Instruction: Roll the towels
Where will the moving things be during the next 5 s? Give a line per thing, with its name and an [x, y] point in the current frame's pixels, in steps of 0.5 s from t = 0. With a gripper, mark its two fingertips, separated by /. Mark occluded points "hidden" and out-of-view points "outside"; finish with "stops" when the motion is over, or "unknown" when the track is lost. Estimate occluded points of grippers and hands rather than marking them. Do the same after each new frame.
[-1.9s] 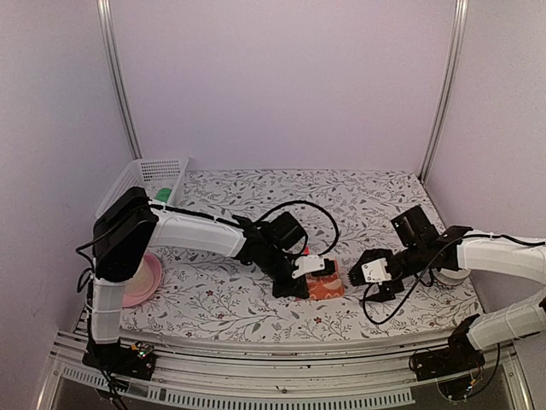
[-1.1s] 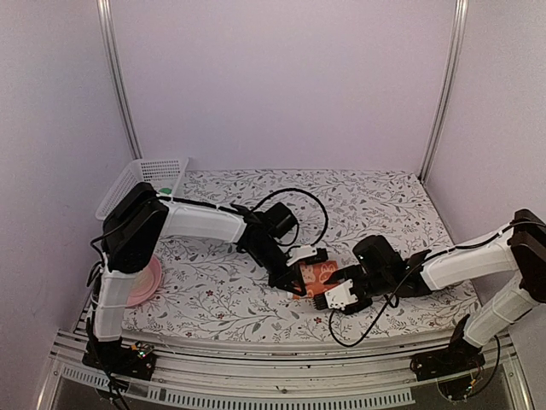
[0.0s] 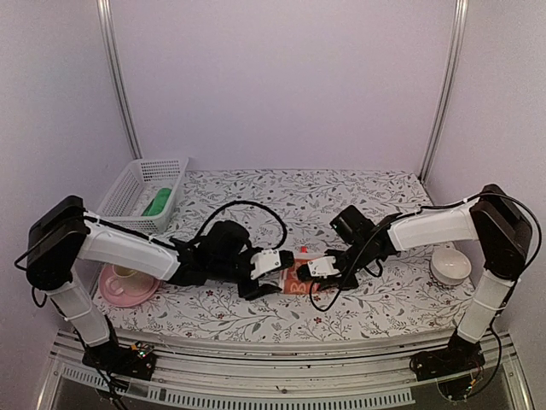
orange patterned towel: [304, 276] [306, 274] [308, 275] [320, 275] [335, 278] [336, 278] [335, 277] [334, 277] [333, 277] [324, 272] [321, 272]
robot's left gripper: [277, 267]/[280, 291] [288, 275]/[289, 299] [295, 284]/[295, 290] [307, 290]/[307, 293] [316, 288]/[316, 295] [318, 285]/[318, 291] [317, 284]/[318, 290] [317, 283]/[318, 289] [316, 279]/[317, 291] [284, 270]/[289, 293] [287, 264]/[290, 292]
robot's right gripper: [319, 289]/[318, 286] [318, 286]/[317, 284] [321, 289]/[321, 287] [342, 288]/[336, 271] [380, 294]/[375, 268] [367, 312]/[358, 285] [343, 300]/[338, 283] [337, 291]/[334, 274] [336, 285]/[336, 282] [329, 277]/[328, 274] [324, 274]/[324, 272]

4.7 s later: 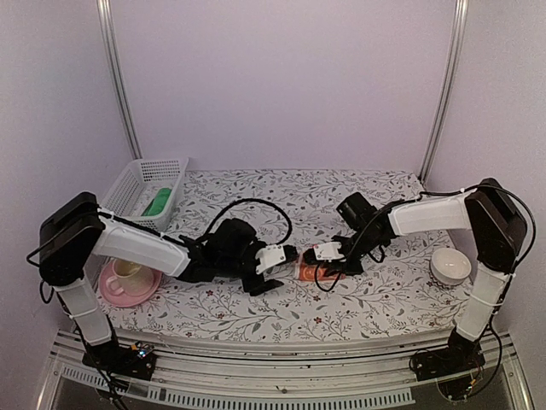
orange patterned towel: [319, 269] [322, 275] [325, 280] [327, 280] [336, 277] [340, 272] [337, 269] [333, 268] [327, 266] [321, 266] [321, 266]
robot's left gripper: [276, 260]/[282, 285] [301, 266]/[302, 292] [310, 277]/[308, 299] [311, 284]/[311, 292] [322, 279]/[324, 288] [324, 276]/[328, 282] [326, 276]/[330, 281] [325, 276]/[330, 280] [312, 270]/[321, 278] [302, 246]/[318, 260] [303, 259]/[318, 269]
robot's right gripper: [326, 275]/[325, 272] [325, 283]/[324, 281] [328, 289]/[327, 287] [332, 291]/[327, 280] [358, 262]/[355, 239] [368, 288]/[362, 266] [349, 283]/[344, 265] [341, 276]/[338, 265] [334, 269]/[332, 263] stops

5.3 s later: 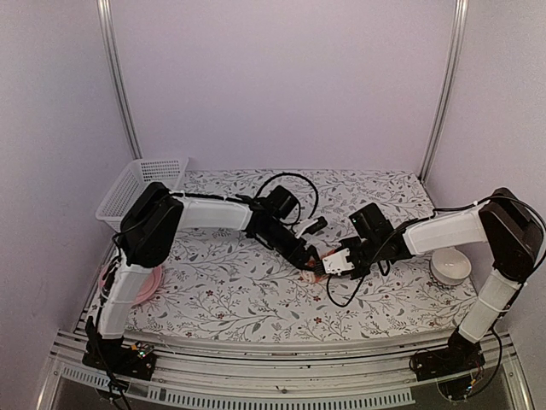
orange patterned towel: [321, 266] [309, 256] [293, 243] [195, 175] [144, 176] [130, 194] [136, 206] stops
robot's left gripper: [309, 262]/[321, 271] [315, 270]/[316, 270] [287, 257]/[288, 258] [188, 171]/[189, 171] [133, 186]/[135, 186] [123, 201]/[125, 201] [137, 218]/[139, 218] [129, 220]/[140, 220] [122, 215]/[138, 215] [120, 195]/[144, 196] [169, 168]/[199, 175]
robot's right gripper: [334, 270]/[331, 262] [334, 270]/[331, 260] [331, 230]/[331, 191] [332, 237]/[334, 197] [326, 249]/[326, 209] [323, 257]/[321, 219] [323, 260]/[320, 222] [320, 268]/[316, 230] [319, 270]/[314, 233] [317, 268]/[315, 230] [340, 217]/[356, 191]

